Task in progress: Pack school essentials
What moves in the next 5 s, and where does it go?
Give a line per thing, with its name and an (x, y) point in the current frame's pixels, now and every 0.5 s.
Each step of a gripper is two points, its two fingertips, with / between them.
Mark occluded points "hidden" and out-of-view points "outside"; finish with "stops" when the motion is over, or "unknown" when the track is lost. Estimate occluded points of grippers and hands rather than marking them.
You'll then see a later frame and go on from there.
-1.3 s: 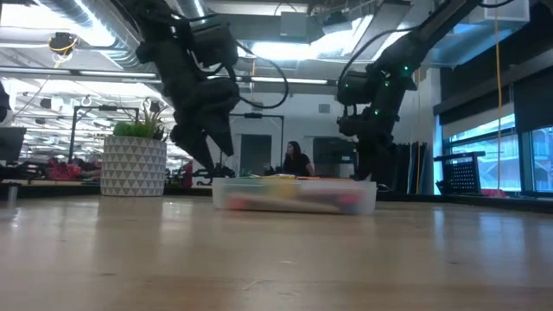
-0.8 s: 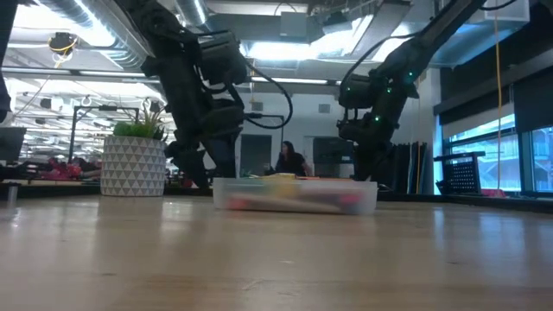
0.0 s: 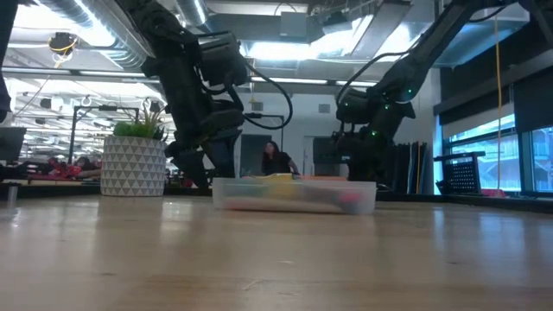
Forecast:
robot's left gripper: (206, 191)/(230, 185) (206, 192)/(230, 185) (206, 192)/(230, 185) (203, 191)/(227, 182) (193, 171)/(218, 163) (160, 169)/(188, 174) (173, 183)/(201, 188) (182, 195)/(209, 200) (188, 197)/(214, 200) (198, 194)/(219, 199) (208, 186)/(222, 194)
robot's right gripper: (346, 197)/(346, 197) (341, 193)/(341, 194) (334, 188)/(334, 189) (334, 188)/(334, 188) (332, 188)/(332, 188) (332, 188)/(332, 188) (334, 197)/(335, 197) (329, 195)/(329, 196) (322, 197)/(322, 197) stops

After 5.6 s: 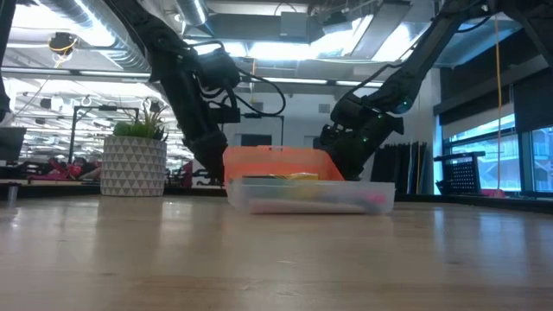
clear pencil box with orange lid: (301, 184) (301, 176) (303, 168) (310, 161) (324, 187) (324, 187) (311, 187) (295, 186) (286, 186) stops
robot's left gripper: (216, 171)/(225, 181) (224, 165)/(227, 177) (232, 150)/(230, 162) (246, 134)/(239, 146) (249, 126)/(248, 125) (274, 91)/(280, 75) (267, 104)/(272, 92) (236, 99)/(239, 84) (205, 79)/(210, 59) (197, 76)/(188, 40) (180, 77)/(174, 30)
robot's right gripper: (318, 190)/(318, 190) (320, 181)/(320, 181) (323, 168)/(323, 168) (329, 161)/(329, 162) (342, 132)/(341, 132) (359, 92)/(358, 92) (363, 151)/(362, 151) (332, 177)/(332, 177) (315, 167)/(316, 168) (322, 98)/(323, 98) (330, 81)/(330, 81)

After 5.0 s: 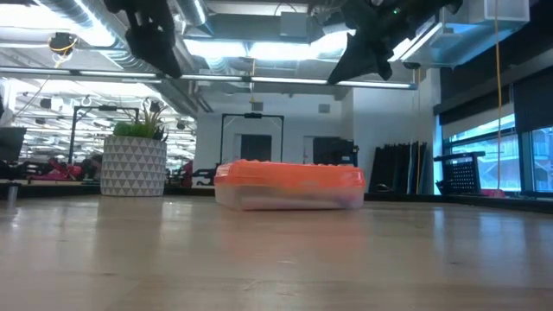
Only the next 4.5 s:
robot's left gripper: (180, 77)/(174, 30) (143, 72)/(139, 57) (116, 8)/(116, 7) outside (111, 3)/(111, 3) (127, 46)/(127, 46) (134, 91)/(134, 91) stops
robot's right gripper: (330, 81)/(330, 81) (333, 67)/(333, 67) (391, 9)/(390, 10) outside (448, 9)/(448, 9) (437, 53)/(437, 53) (433, 73)/(432, 74) stops

